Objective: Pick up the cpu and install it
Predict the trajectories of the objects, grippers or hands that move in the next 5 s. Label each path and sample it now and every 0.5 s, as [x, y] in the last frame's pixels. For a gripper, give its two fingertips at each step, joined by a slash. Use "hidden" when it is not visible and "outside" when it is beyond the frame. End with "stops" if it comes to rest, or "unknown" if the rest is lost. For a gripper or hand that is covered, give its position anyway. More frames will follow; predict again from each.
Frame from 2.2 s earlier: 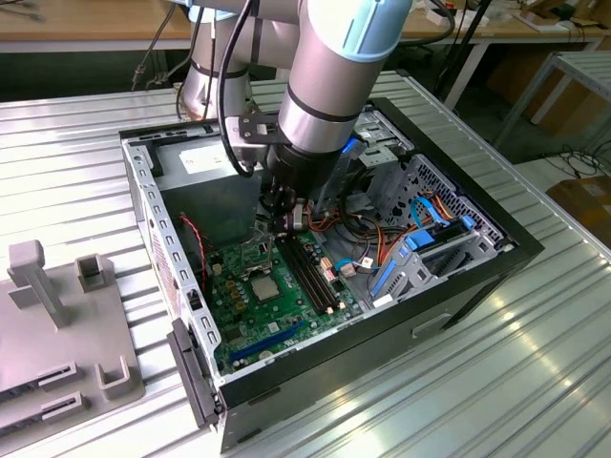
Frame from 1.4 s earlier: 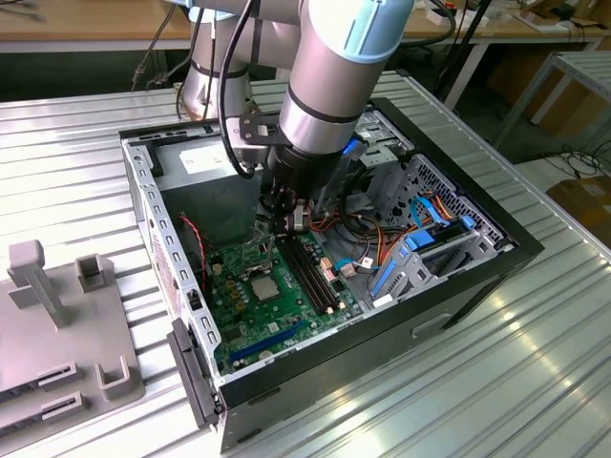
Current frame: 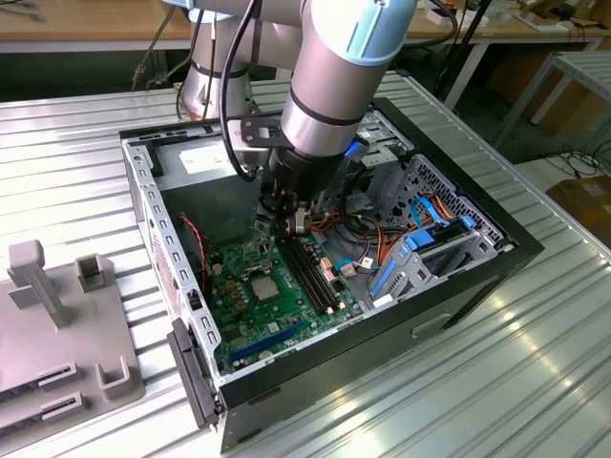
metal CPU socket load plate: [255, 257] [255, 257] [255, 258] [255, 258] [255, 258] [255, 259] [255, 260] [255, 260] [256, 262] [261, 277] [264, 287]

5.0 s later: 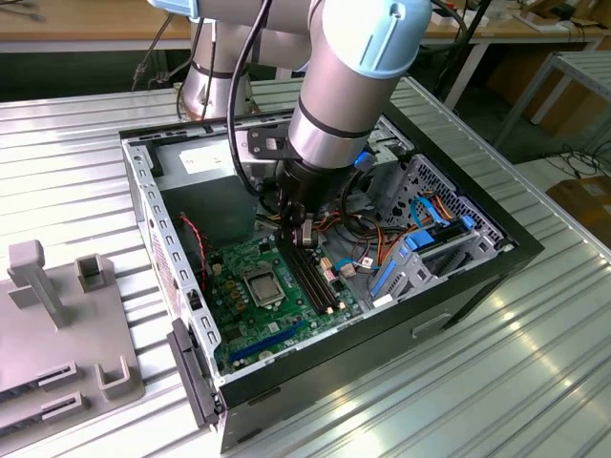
gripper: [283, 242]/[283, 242] [283, 242]/[283, 242] [283, 242]/[283, 243] [281, 249]/[281, 250] [276, 253]/[276, 253] [276, 254]/[276, 254] [276, 254]/[276, 254] [277, 254]/[277, 254] [285, 249]/[285, 250] stops

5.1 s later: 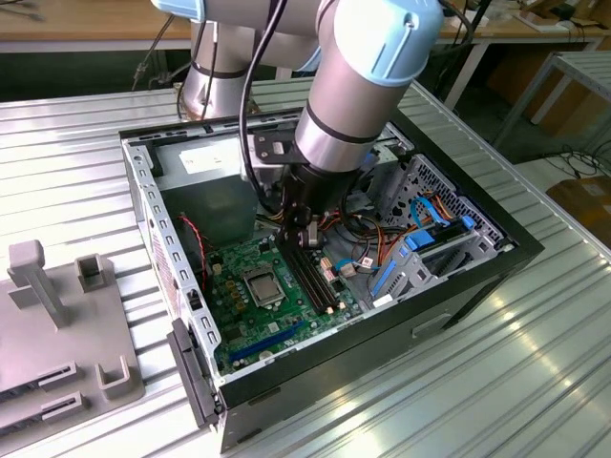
gripper: [285, 242]/[285, 242] [284, 236]/[284, 236] [282, 230]/[282, 230] [278, 222]/[278, 222] [275, 218]/[275, 218] [272, 218]/[272, 218] [269, 219]/[269, 219] [269, 221]/[269, 222] [270, 225]/[271, 225] [271, 228]/[271, 228] [272, 230]/[272, 231]

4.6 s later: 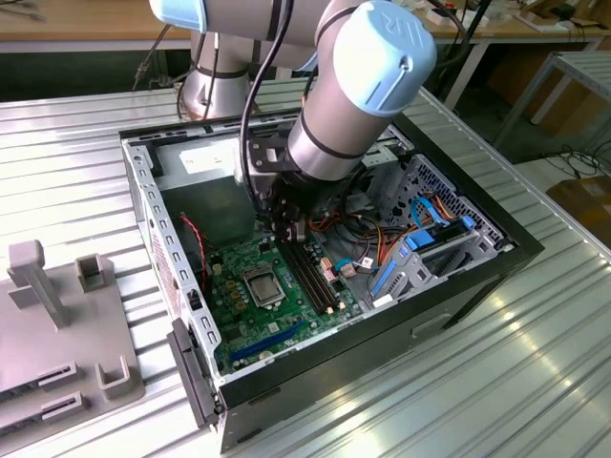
gripper: [271, 228]/[271, 229] [272, 231]/[272, 231] [273, 233]/[273, 233] [281, 245]/[281, 246] [282, 248]/[282, 248] [282, 249]/[282, 249] [281, 250]/[281, 251] [281, 251]/[281, 251] [282, 253]/[282, 254] [283, 256]/[283, 256] [284, 259]/[284, 259]

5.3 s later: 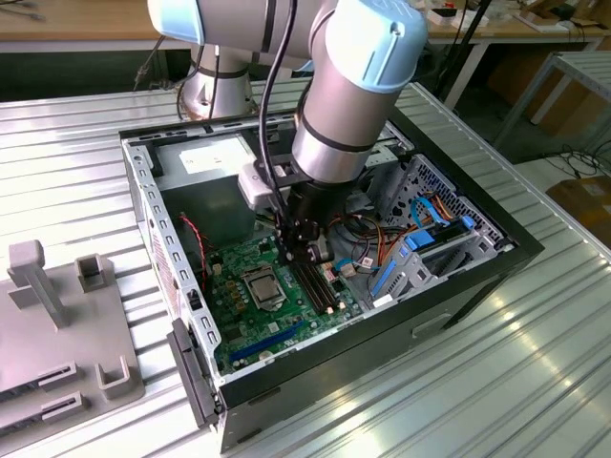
gripper: [285, 262]/[285, 262] [288, 263]/[288, 263] [287, 263]/[288, 263] [287, 263]/[287, 263] [285, 264]/[285, 264] [285, 265]/[286, 266] [287, 267]/[288, 267] [288, 269]/[288, 269] [288, 271]/[288, 271] [289, 274]/[289, 274] [290, 277]/[290, 277]

